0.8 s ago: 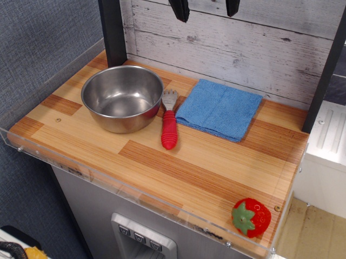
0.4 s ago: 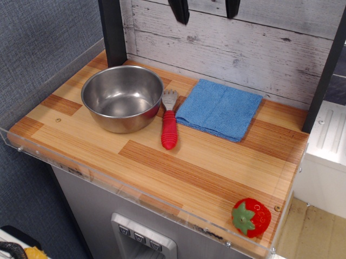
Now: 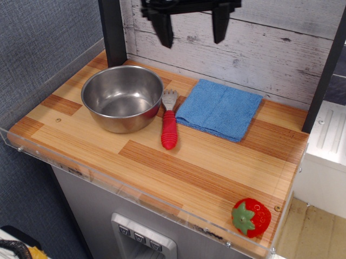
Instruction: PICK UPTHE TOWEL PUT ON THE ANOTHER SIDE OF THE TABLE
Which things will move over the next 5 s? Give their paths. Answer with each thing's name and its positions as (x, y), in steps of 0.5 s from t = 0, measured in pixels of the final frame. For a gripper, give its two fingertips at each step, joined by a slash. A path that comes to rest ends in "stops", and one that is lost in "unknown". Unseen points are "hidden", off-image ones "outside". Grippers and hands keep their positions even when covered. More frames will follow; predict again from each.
blue towel: (219, 110) (219, 110) (219, 110) (219, 110) (219, 110) (218, 112) (214, 121) (199, 145) (181, 174) stops
red-handled fork: (169, 120) (169, 120) (169, 120) (169, 120) (169, 120) (169, 120) (169, 120) (165, 124) (158, 129) stops
black robot gripper: (169, 47)/(218, 43) (166, 62)/(214, 58) (180, 78)/(224, 75) (195, 94)/(234, 93) (197, 111)/(234, 111) (197, 122)/(233, 121) (190, 132)/(228, 131) (174, 157)/(214, 156) (155, 188)/(197, 187) (155, 190)/(198, 190) (155, 174)/(201, 173)

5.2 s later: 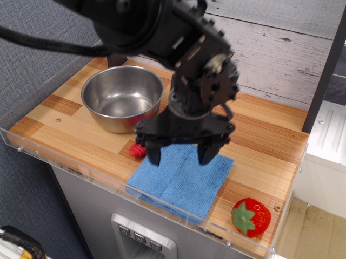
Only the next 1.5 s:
black robot gripper: (156, 166)/(203, 165) (170, 120)/(223, 118) (175, 69)/(232, 64) (170, 54)/(229, 49)

